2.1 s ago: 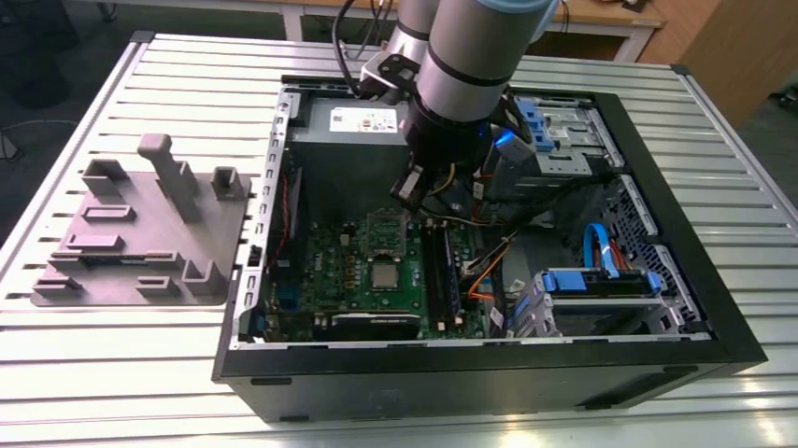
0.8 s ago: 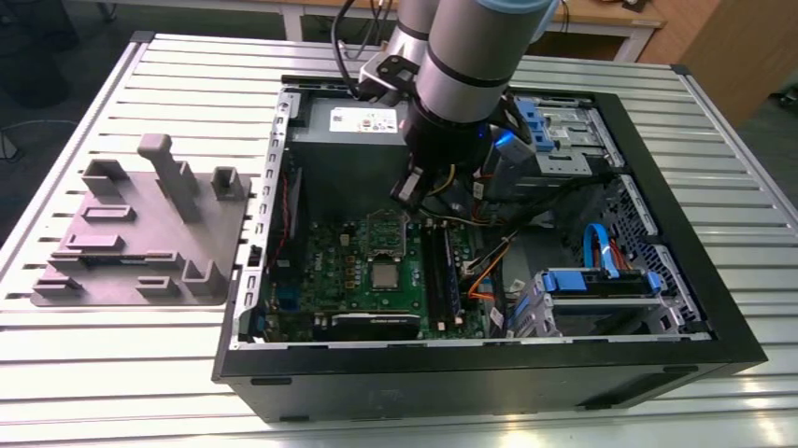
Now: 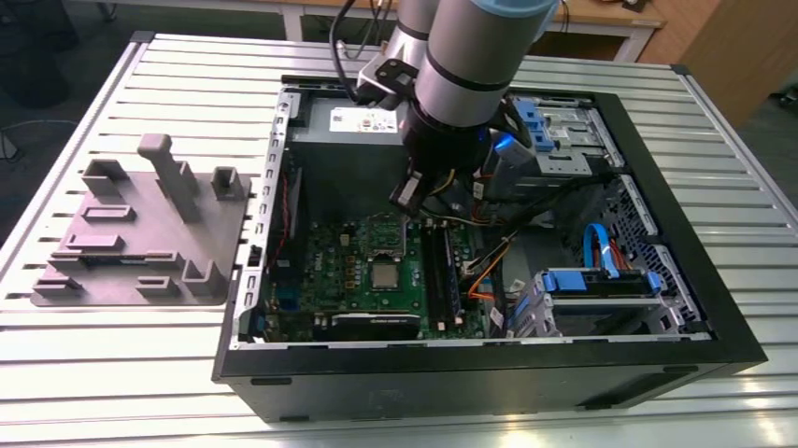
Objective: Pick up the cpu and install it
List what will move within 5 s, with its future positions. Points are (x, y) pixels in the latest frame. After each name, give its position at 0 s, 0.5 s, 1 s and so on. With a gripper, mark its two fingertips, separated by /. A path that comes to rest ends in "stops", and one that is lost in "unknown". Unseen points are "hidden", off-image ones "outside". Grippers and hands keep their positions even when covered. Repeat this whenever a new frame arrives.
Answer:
metal CPU socket cover: (385, 238) (385, 239) (385, 241) (385, 243) (385, 247) (385, 257) (385, 277) stops
gripper: (413, 215)/(413, 215) (413, 218)/(413, 218) (414, 222)/(414, 222) (414, 225)/(414, 225) (414, 229)/(414, 229) (415, 236)/(415, 236) (416, 245)/(416, 245) (416, 254)/(416, 254) stops

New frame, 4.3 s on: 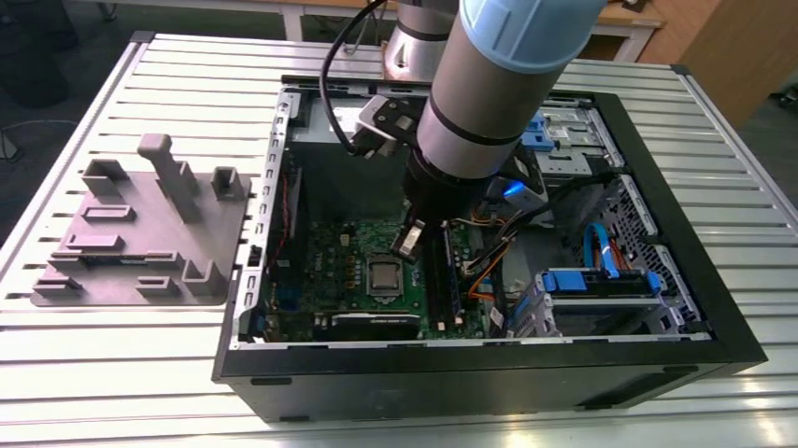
gripper: (415, 256)/(415, 256) (415, 256)/(415, 256) (415, 256)/(415, 256) (429, 256)/(429, 256) (432, 256)/(431, 256) (434, 253)/(434, 254) (435, 253)/(435, 253) (434, 250)/(434, 250) stops

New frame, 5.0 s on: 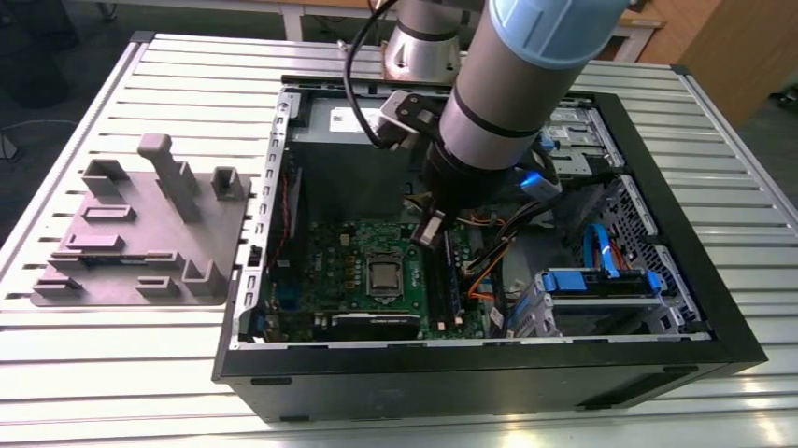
gripper: (430, 246)/(430, 246) (427, 246)/(426, 246) (426, 248)/(426, 248) (426, 250)/(426, 250) (426, 256)/(426, 256) (426, 257)/(426, 257) (426, 260)/(426, 260) (426, 263)/(426, 263) stops

